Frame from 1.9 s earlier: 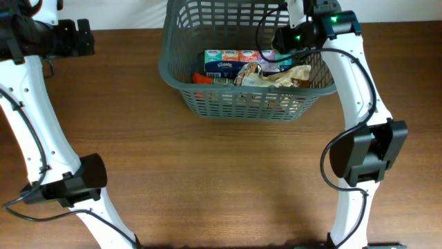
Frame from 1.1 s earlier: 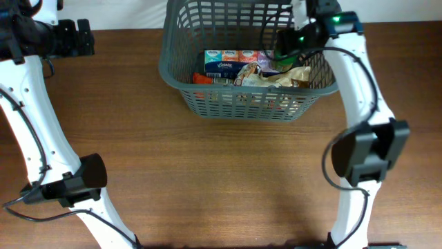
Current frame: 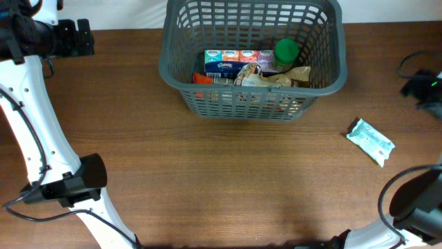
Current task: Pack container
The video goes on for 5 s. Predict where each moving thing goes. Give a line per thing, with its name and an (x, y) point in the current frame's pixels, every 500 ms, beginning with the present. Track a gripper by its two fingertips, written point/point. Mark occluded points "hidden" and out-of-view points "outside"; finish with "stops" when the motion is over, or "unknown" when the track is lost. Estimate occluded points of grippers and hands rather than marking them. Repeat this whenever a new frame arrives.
teal wipes packet: (371, 142) (371, 142) (371, 142) (371, 142) (372, 141) (385, 118) (361, 65) (312, 27) (280, 35) (247, 44) (241, 51)
robot's right gripper: (403, 93)/(429, 111) (377, 111)/(411, 117) (365, 136)/(393, 128) (362, 146)/(385, 137) (363, 147)/(379, 141) (378, 115)/(389, 117) (387, 51)/(390, 52) (286, 17)/(290, 16) (257, 48)/(259, 47) (251, 49)/(252, 48) (242, 61)/(247, 52)

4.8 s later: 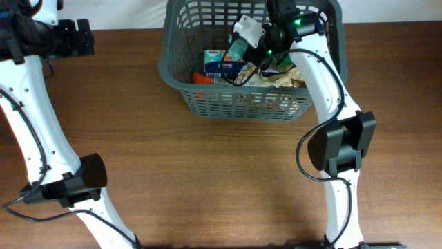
teal wipes packet: (241, 51) (242, 50) (242, 49) (242, 46) (241, 49) (246, 42) (246, 43) (242, 59) (227, 94) (222, 97) (222, 97)
robot's right gripper: (246, 56)/(246, 55) (239, 69)/(253, 43) (240, 48)/(258, 25) (238, 50)/(257, 32) (236, 51)/(260, 34) (240, 46)/(255, 36) (236, 49)/(259, 33) (235, 50)/(256, 35) (240, 37)/(267, 17) (257, 22)/outside outside

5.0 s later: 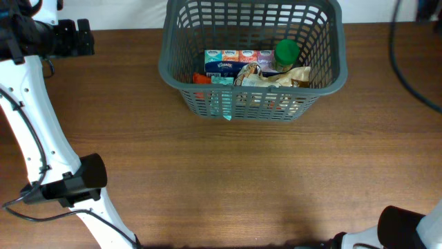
robot's right gripper: outside (423, 12)/outside (423, 13)/outside (423, 13)/outside (423, 12)/outside (423, 12)/outside (423, 12)/outside (422, 14)/outside (395, 35)/outside (343, 135)/(387, 135) (324, 155)/(362, 153)

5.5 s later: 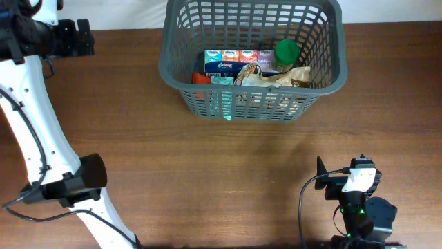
robot's left gripper: (50, 43)/(94, 40) (50, 43)/(94, 40) (50, 43)/(94, 40) (59, 48)/(107, 49) (72, 99)/(122, 102) (106, 139)/(149, 143) (120, 152)/(158, 156) stops

